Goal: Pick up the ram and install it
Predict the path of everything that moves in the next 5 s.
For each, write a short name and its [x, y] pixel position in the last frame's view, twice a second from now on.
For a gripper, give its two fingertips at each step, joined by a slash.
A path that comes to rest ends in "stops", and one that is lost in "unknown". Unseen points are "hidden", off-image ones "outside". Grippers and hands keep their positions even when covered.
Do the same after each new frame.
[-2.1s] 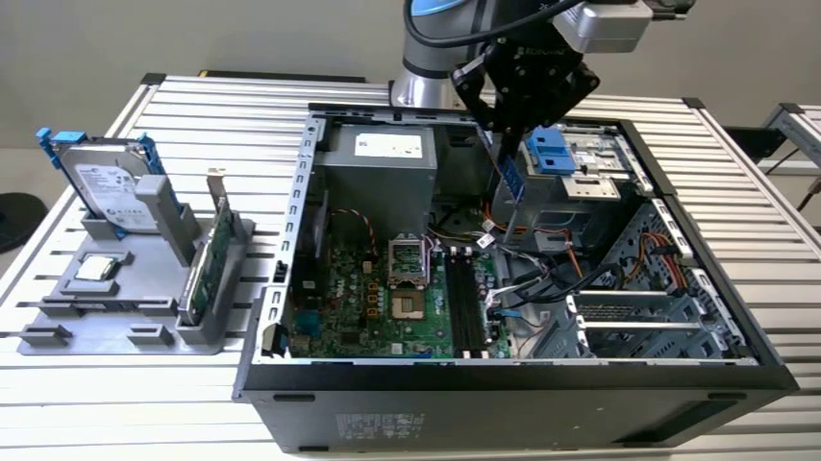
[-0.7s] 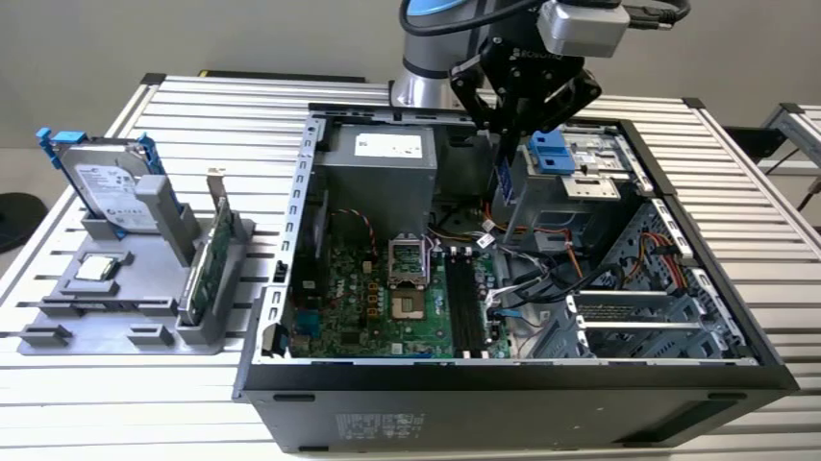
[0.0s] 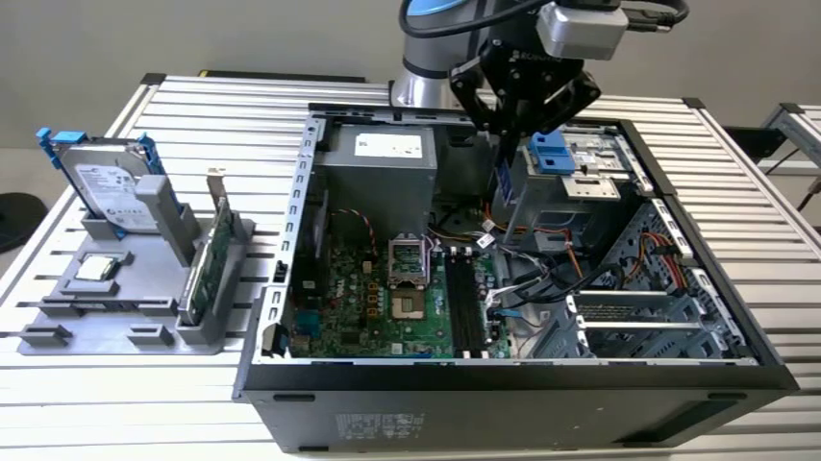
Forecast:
blue RAM stick: [500, 169] [500, 173] [500, 177] [499, 180] [498, 184] [498, 187] [497, 191] [496, 196] [495, 201] [495, 207] [495, 212]
gripper: [500, 160]/[500, 160] [499, 164]/[499, 164] [498, 167]/[498, 167] [497, 170]/[497, 170] [496, 174]/[496, 174] [495, 177]/[495, 177] [495, 181]/[495, 181] [494, 184]/[494, 184] [492, 190]/[492, 190] [492, 193]/[492, 193] [492, 197]/[492, 197]

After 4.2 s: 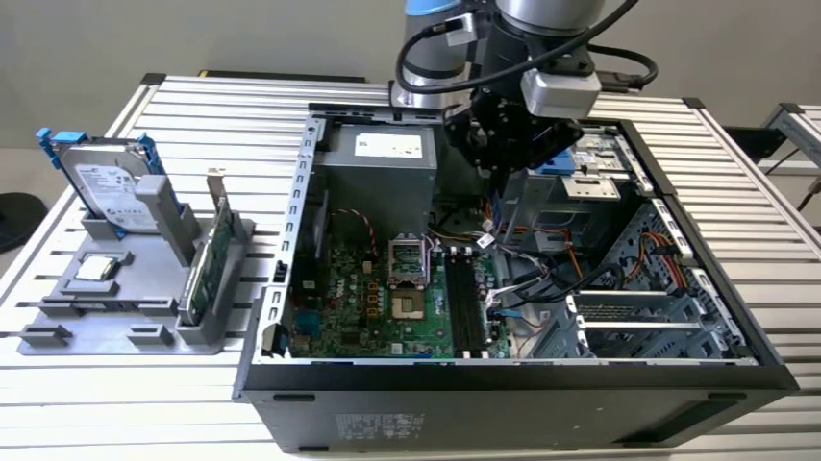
blue RAM stick: [495, 204] [495, 209] [495, 214] [495, 219] [495, 224] [495, 231] [495, 232] [495, 235] [494, 242] [493, 249] [492, 256]
gripper: [492, 191]/[492, 191] [492, 194]/[492, 194] [493, 200]/[493, 200] [493, 206]/[493, 206] [493, 213]/[493, 213] [492, 218]/[492, 218] [492, 220]/[492, 220] [492, 220]/[492, 220] [492, 224]/[492, 224] [490, 231]/[490, 231] [489, 238]/[489, 238]

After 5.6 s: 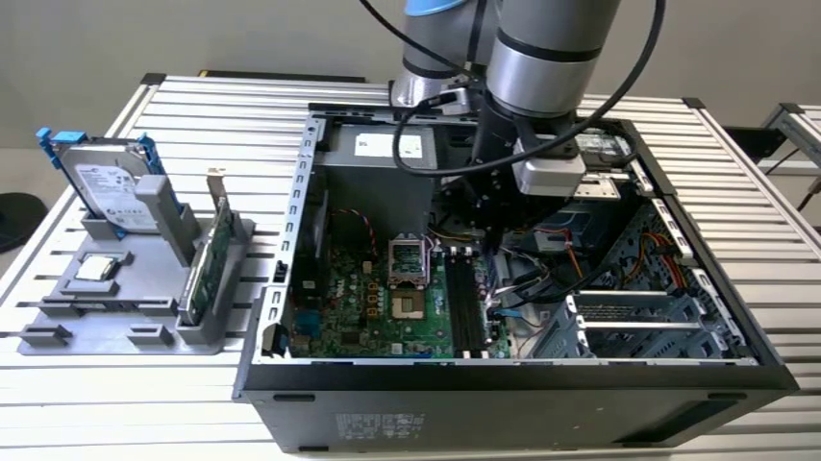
blue RAM stick: [491, 265] [489, 271] [487, 277] [485, 283] [483, 288] [482, 289] [482, 290] [482, 292] stops
gripper: [488, 247]/[488, 247] [487, 256]/[487, 256] [486, 263]/[486, 263] [484, 268]/[484, 268] [483, 273]/[483, 273] [482, 276]/[482, 276] [482, 277]/[482, 277] [483, 279]/[483, 279] [483, 282]/[483, 282] [483, 285]/[483, 285] [484, 291]/[484, 291]

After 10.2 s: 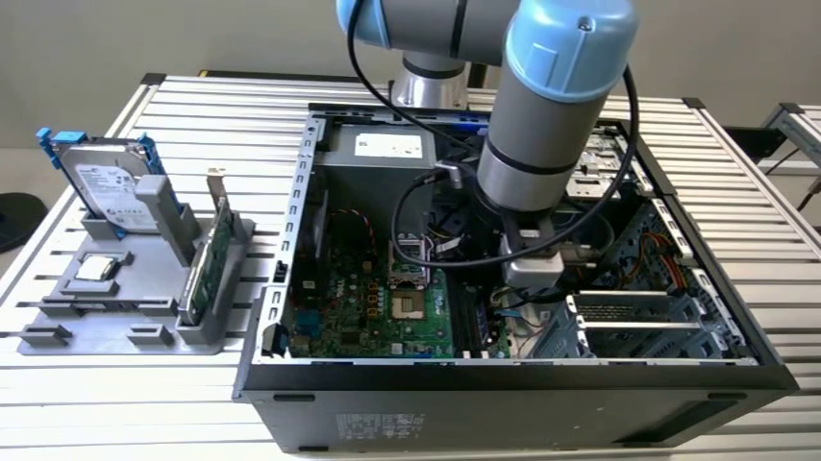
gripper: [480, 298]/[480, 298] [480, 299]/[480, 299] [479, 300]/[479, 300] [479, 300]/[479, 300] [469, 298]/[490, 298] [446, 293]/[516, 294] [447, 286]/[520, 287] [450, 276]/[524, 277] [486, 282]/[486, 282] stops

